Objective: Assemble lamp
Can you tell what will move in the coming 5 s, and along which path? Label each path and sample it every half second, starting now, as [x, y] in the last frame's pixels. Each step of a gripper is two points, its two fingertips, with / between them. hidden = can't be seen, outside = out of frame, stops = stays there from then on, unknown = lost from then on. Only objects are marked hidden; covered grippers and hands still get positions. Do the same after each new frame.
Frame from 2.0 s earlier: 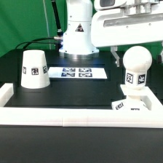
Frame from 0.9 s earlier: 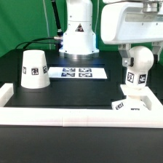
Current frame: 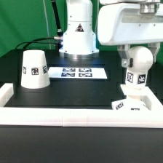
white lamp bulb: [139, 67] [136, 67] [134, 67] [136, 67] [137, 68] stops
gripper: [130, 66]/[149, 64] [123, 65]/[150, 65] [121, 65]/[148, 66] [128, 65]/[147, 67] [131, 65]/[147, 68] [125, 66]/[152, 68] [121, 66]/[154, 67] [122, 67]/[152, 65] [125, 67]/[149, 64] [128, 67]/[145, 63] [129, 67]/[144, 63]

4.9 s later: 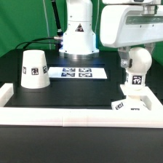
gripper: [129, 67]/[144, 63] [127, 65]/[150, 63] [123, 65]/[151, 66] [123, 64]/[149, 67] [130, 64]/[146, 68] [130, 64]/[150, 68] [124, 65]/[155, 67] [122, 66]/[156, 66] [123, 68]/[153, 66] [125, 68]/[150, 65] [126, 69]/[147, 65]

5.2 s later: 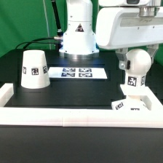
gripper: [128, 68]/[146, 65] [125, 67]/[149, 66] [122, 66]/[149, 67] [122, 65]/[148, 68] [128, 64]/[147, 69] [135, 64]/[144, 69] [134, 64]/[149, 70] [129, 65]/[155, 68] [124, 67]/[156, 68] [122, 67]/[155, 67] [123, 68]/[152, 65]

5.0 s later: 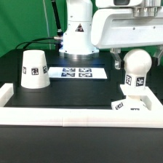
white lamp bulb: [137, 70] [136, 70] [136, 70] [136, 70] [134, 69] [131, 68] [130, 68] stops
white lamp base: [132, 102] [132, 102] [131, 102] [132, 101] [130, 100] [128, 99] stops
gripper: [123, 68]/[152, 65] [125, 69]/[148, 65] [127, 69]/[144, 65] [126, 67]/[148, 65] [121, 66]/[148, 67] [117, 65]/[145, 67] [115, 52]/[149, 53] [97, 37]/[129, 38] [101, 41]/[132, 41] [66, 42]/[94, 43] [58, 43]/[85, 44]

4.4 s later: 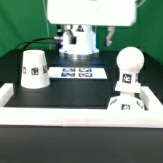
white lamp shade: [35, 70] [35, 70] [35, 70] [35, 70] [35, 70] [35, 70] [35, 70] [35, 70] [37, 71] [34, 69] [43, 61]
gripper: [74, 44]/[102, 45] [58, 43]/[85, 43] [58, 43]/[82, 45] [40, 45]/[62, 47] [40, 46]/[62, 47] [34, 46]/[55, 48] [33, 52]/[53, 54] [33, 56]/[53, 60] [40, 58]/[46, 59] [42, 58]/[44, 58] [49, 52]/[50, 52]

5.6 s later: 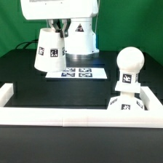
white lamp base: [126, 98] [126, 98] [126, 98] [126, 98] [126, 98] [126, 98] [127, 99] [127, 99] [127, 99] [128, 100] [129, 100]
white lamp shade: [51, 51] [69, 41] [87, 31] [103, 24] [117, 20] [134, 29] [134, 38] [134, 46] [132, 55] [131, 66] [132, 72]
gripper: [60, 37]/[61, 37] [70, 21]/[72, 21] [107, 7]/[109, 7] [110, 8]/[112, 8] [131, 0]/outside [149, 9]/[151, 9] [152, 19]/[154, 19] [152, 25]/[154, 25] [150, 37]/[152, 37] [146, 46]/[151, 46] [134, 39]/[162, 39]

